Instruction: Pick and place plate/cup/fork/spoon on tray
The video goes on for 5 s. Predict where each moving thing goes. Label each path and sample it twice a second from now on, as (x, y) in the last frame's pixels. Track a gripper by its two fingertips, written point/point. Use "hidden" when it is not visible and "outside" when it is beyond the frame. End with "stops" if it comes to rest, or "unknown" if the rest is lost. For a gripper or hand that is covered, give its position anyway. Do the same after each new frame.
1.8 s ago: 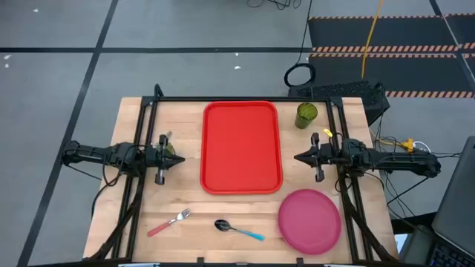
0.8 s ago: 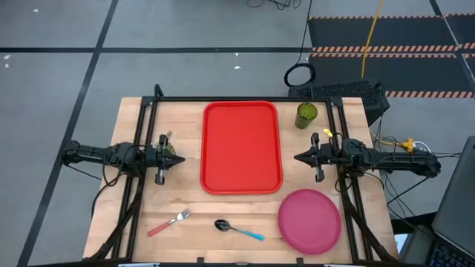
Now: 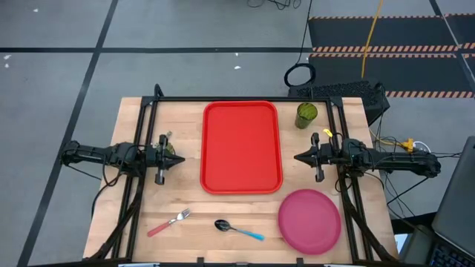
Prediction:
robot's left gripper: (186, 160)/(185, 161) (186, 160)/(185, 161) (185, 157)/(185, 159) (180, 152)/(180, 153) (180, 150)/(180, 151) (190, 144)/(190, 145) (202, 153)/(202, 154) (219, 165)/(219, 166) (200, 144)/(208, 151) (199, 142)/(209, 147) (198, 145)/(208, 152)

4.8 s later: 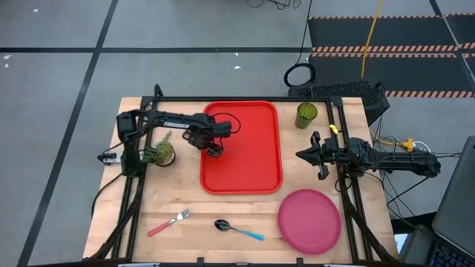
red tray: (241, 148) (242, 147) (241, 159) (239, 164) (240, 165) stops
robot's left gripper: (198, 146)/(208, 153) (200, 145)/(209, 152) (204, 149)/(208, 152) (202, 145)/(205, 148) (210, 139)/(212, 143) (216, 136)/(217, 140) (225, 130)/(225, 134) (228, 124)/(228, 128) (223, 117)/(224, 121) (217, 123)/(220, 128) (212, 131)/(214, 136)

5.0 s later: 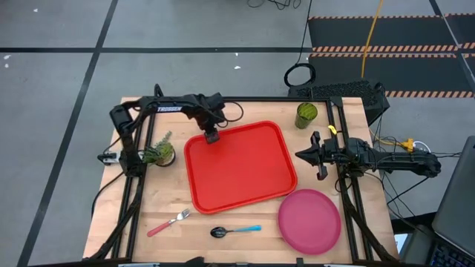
pink plate: (310, 221) (310, 221) (310, 221) (310, 221) (310, 221) (312, 224) (314, 226) (316, 228) stops
robot's left gripper: (212, 131)/(214, 136) (213, 130)/(214, 135) (215, 128)/(215, 130) (215, 125)/(215, 128) (217, 128)/(217, 130) (219, 131)/(219, 133) (221, 134)/(221, 136) (222, 133)/(222, 135) (224, 132)/(224, 134) (226, 131)/(225, 134) (228, 129)/(228, 132)

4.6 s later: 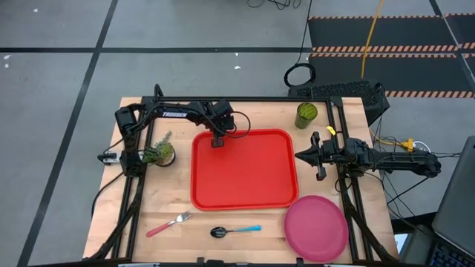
robot's left gripper: (226, 131)/(226, 134) (229, 127)/(229, 131) (227, 127)/(228, 133) (228, 130)/(227, 136) (229, 124)/(229, 131) (240, 144)/(240, 151) (261, 184)/(259, 193) (251, 159)/(250, 167) (239, 137)/(239, 145) (231, 137)/(231, 146) (228, 136)/(229, 145)
robot's right gripper: (294, 157)/(294, 157) (294, 157)/(294, 157) (294, 157)/(294, 157) (294, 157)/(294, 157) (294, 157)/(294, 157) (294, 157)/(294, 157) (295, 156)/(295, 156) (310, 163)/(310, 163) (312, 157)/(312, 157) (304, 154)/(301, 142) (303, 174)/(302, 166)

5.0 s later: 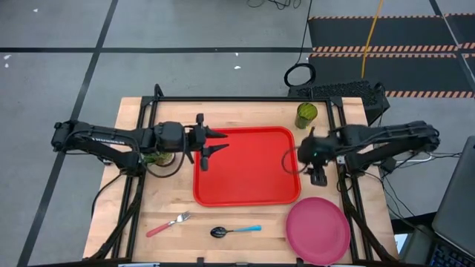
pink plate: (318, 231) (317, 232) (317, 233) (317, 234) (317, 234) (315, 233) (308, 237) (288, 228) (266, 201) (252, 179) (246, 169)
robot's right gripper: (303, 174)/(302, 166) (312, 200)/(313, 193) (316, 198)/(318, 191) (315, 203)/(316, 197) (315, 203)/(316, 196) (315, 201)/(315, 199) (311, 208)/(311, 208) (295, 203)/(295, 203) (274, 165)/(274, 165) (261, 151)/(261, 151) (255, 142)/(255, 142)

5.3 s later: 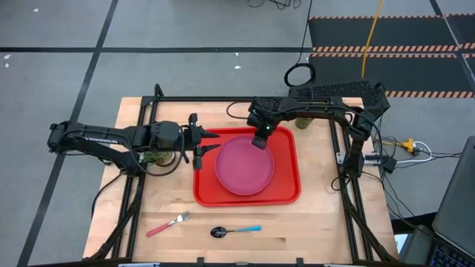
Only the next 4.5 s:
robot's left gripper: (220, 136)/(221, 145) (220, 137)/(221, 145) (220, 137)/(221, 146) (220, 139)/(221, 147) (218, 142)/(218, 150) (209, 143)/(211, 150) (200, 143)/(203, 149) (196, 134)/(200, 140) stops
robot's right gripper: (254, 140)/(254, 140) (255, 140)/(255, 140) (255, 140)/(255, 140) (254, 141)/(254, 140) (257, 141)/(258, 140) (261, 134)/(262, 132) (287, 148)/(288, 147) (298, 155)/(299, 153) (300, 160)/(302, 158) (299, 167)/(300, 165)

